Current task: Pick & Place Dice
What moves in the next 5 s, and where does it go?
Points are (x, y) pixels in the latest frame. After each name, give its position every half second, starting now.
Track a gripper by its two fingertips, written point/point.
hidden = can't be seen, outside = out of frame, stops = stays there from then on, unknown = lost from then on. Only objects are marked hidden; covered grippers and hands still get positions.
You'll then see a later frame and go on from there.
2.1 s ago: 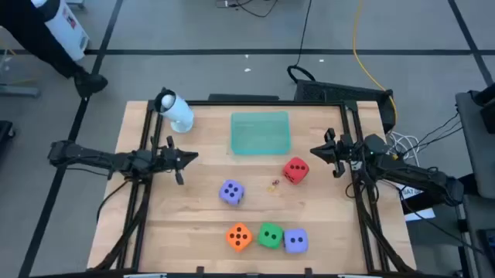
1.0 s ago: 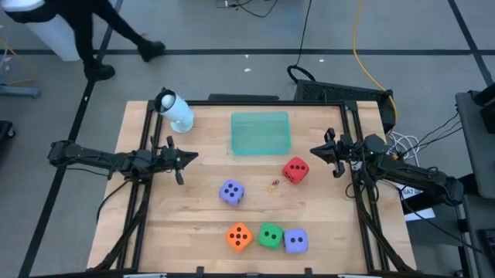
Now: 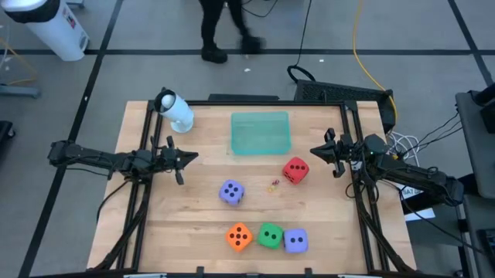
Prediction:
robot's left gripper: (198, 154)/(199, 155) (198, 154)/(199, 155) (198, 154)/(199, 155) (198, 152)/(198, 154) (196, 149)/(197, 150) (198, 152)/(198, 154) (198, 152)/(199, 153) (199, 148)/(199, 148) (205, 138)/(205, 138) (205, 138)/(206, 139) (206, 141)/(206, 143)
robot's right gripper: (309, 154)/(309, 154) (309, 154)/(309, 154) (309, 154)/(309, 154) (309, 154)/(309, 154) (310, 151)/(310, 151) (309, 152)/(309, 152) (307, 153)/(307, 153) (304, 151)/(304, 151) (302, 151)/(302, 151) (293, 141)/(294, 140) (301, 143)/(306, 136)

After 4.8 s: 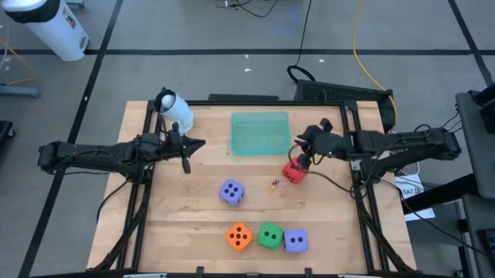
red die: (295, 170) (295, 170) (295, 170) (295, 170) (294, 170) (294, 170) (293, 169) (293, 169) (294, 171) (289, 167) (284, 145)
robot's right gripper: (295, 141)/(298, 137) (296, 159)/(308, 146) (293, 170)/(305, 155) (291, 174)/(304, 159) (291, 177)/(304, 163) (290, 176)/(301, 161) (291, 177)/(298, 160) (290, 178)/(294, 160) (296, 186)/(299, 168) (286, 179)/(289, 162) (283, 154)/(287, 136)

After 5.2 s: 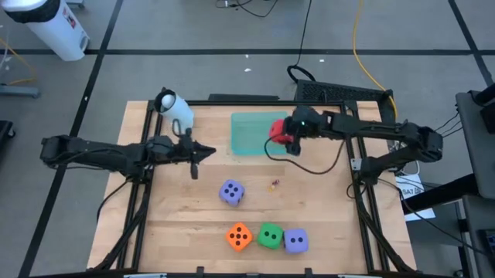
red die: (282, 131) (274, 132) (273, 134) (271, 135) (271, 134) (276, 134) (273, 135) stops
robot's left gripper: (218, 150)/(218, 151) (249, 147)/(249, 149) (271, 140)/(271, 141) (269, 135)/(269, 136) (266, 134)/(266, 134) (265, 135)/(265, 135) (268, 137)/(268, 138) (256, 133)/(256, 133) (217, 141)/(217, 141) (210, 149)/(210, 149) (210, 152)/(210, 152)
robot's right gripper: (279, 140)/(283, 122) (273, 141)/(274, 123) (272, 143)/(272, 125) (269, 147)/(268, 128) (268, 145)/(269, 126) (270, 145)/(271, 126) (265, 142)/(265, 123) (271, 139)/(273, 119) (288, 142)/(290, 125) (294, 146)/(294, 145) (294, 147)/(294, 147)

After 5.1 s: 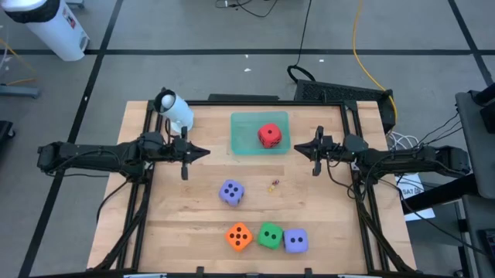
robot's right gripper: (294, 147)/(294, 147) (294, 152)/(294, 151) (289, 153)/(289, 153) (282, 165)/(282, 165) (287, 186)/(287, 186) (290, 216)/(291, 207) (288, 242)/(286, 219) (297, 251)/(296, 227) (297, 256)/(294, 233) (297, 251)/(293, 228) (298, 240)/(293, 219)

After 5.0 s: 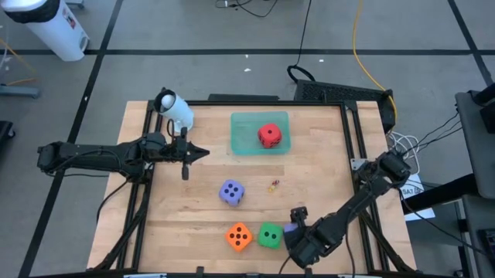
red die: (270, 135) (270, 135) (270, 135) (270, 135) (270, 135) (270, 135) (270, 135) (270, 136) (271, 136) (277, 134) (287, 128)
purple die: (295, 236) (294, 227) (294, 208) (273, 160) (260, 142) (253, 135) (253, 135) (254, 132) (255, 130) stops
teal plastic tray: (261, 133) (261, 133) (261, 133) (261, 133) (261, 133) (261, 133) (261, 133) (261, 133) (261, 133) (265, 132) (271, 130)
robot's left gripper: (210, 151)/(210, 153) (210, 151)/(210, 153) (210, 151)/(210, 152) (212, 149)/(212, 151) (228, 145)/(228, 145) (252, 134)/(252, 134) (257, 130)/(257, 130) (254, 126)/(254, 126) (253, 127)/(253, 127) (245, 129)/(245, 129) (242, 126)/(242, 126)
robot's right gripper: (298, 240)/(293, 219) (297, 242)/(290, 221) (298, 215)/(293, 197) (272, 170)/(271, 150) (250, 146)/(249, 128) (248, 147)/(248, 129) (250, 145)/(248, 128) (249, 138)/(247, 121) (248, 139)/(246, 123) (246, 133)/(243, 116) (249, 129)/(247, 111)

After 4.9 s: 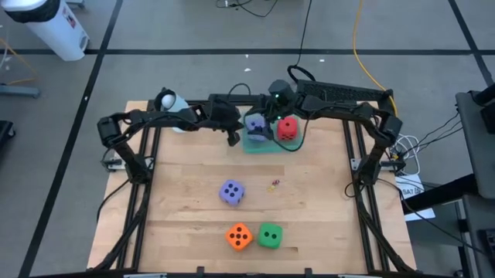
purple die: (231, 192) (231, 192) (231, 192) (231, 192) (231, 192) (231, 192) (231, 192) (231, 192) (234, 188) (243, 176) (245, 171)
robot's left gripper: (244, 127)/(244, 127) (222, 132)/(222, 132) (210, 148)/(210, 148) (208, 151)/(208, 152) (209, 157)/(209, 158) (207, 170)/(207, 170) (208, 181)/(208, 181) (215, 199)/(215, 200) (228, 201)/(228, 201) (237, 179)/(237, 180) (236, 177)/(236, 178)
robot's right gripper: (247, 132)/(245, 114) (272, 127)/(272, 112) (290, 143)/(290, 142) (294, 149)/(294, 149) (292, 158)/(292, 158) (279, 154)/(279, 154) (259, 170)/(259, 170) (249, 167)/(249, 167) (253, 157)/(253, 157) (254, 158)/(254, 158) (258, 169)/(258, 169)

